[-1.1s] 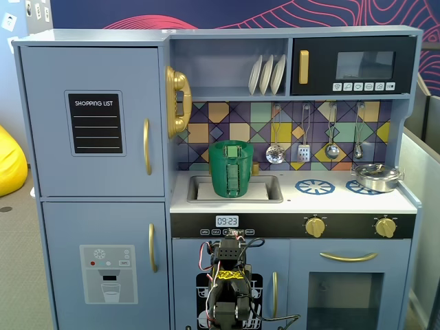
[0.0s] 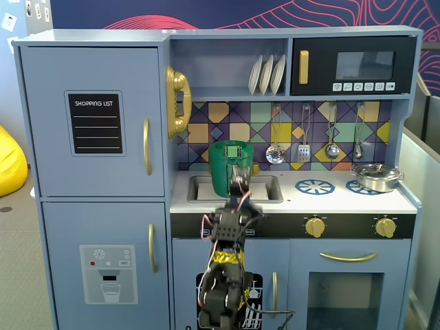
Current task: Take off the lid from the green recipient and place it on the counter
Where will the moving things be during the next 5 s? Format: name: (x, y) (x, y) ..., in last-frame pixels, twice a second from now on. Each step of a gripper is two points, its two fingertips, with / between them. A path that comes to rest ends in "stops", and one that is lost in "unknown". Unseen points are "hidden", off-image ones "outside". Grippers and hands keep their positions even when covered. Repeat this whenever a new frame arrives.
green plastic lid: (231, 148) (231, 148) (231, 148) (231, 148) (231, 148) (231, 148) (231, 147) (251, 141) (285, 131) (309, 151) (314, 169)
black robot gripper: (237, 201)/(243, 201) (223, 174)/(239, 173) (216, 161)/(240, 161) (218, 156)/(240, 156) (219, 152)/(239, 152) (225, 149)/(238, 149) (229, 148)/(237, 148) (246, 143)/(254, 143) (276, 135)/(283, 136) (298, 155)/(306, 156) (302, 172)/(310, 173)

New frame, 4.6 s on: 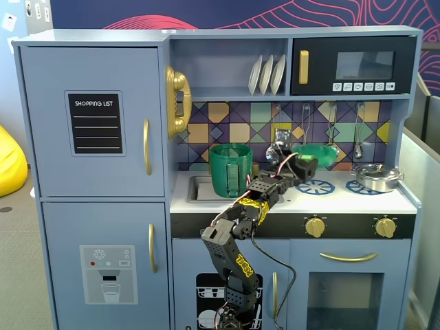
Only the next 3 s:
green plastic lid: (314, 155) (313, 173) (313, 190) stops
black robot gripper: (302, 159)/(310, 160) (302, 176)/(310, 177) (302, 192)/(311, 193) (277, 190)/(291, 192) (252, 196)/(268, 198) (235, 234)/(241, 235) (232, 257)/(237, 257)

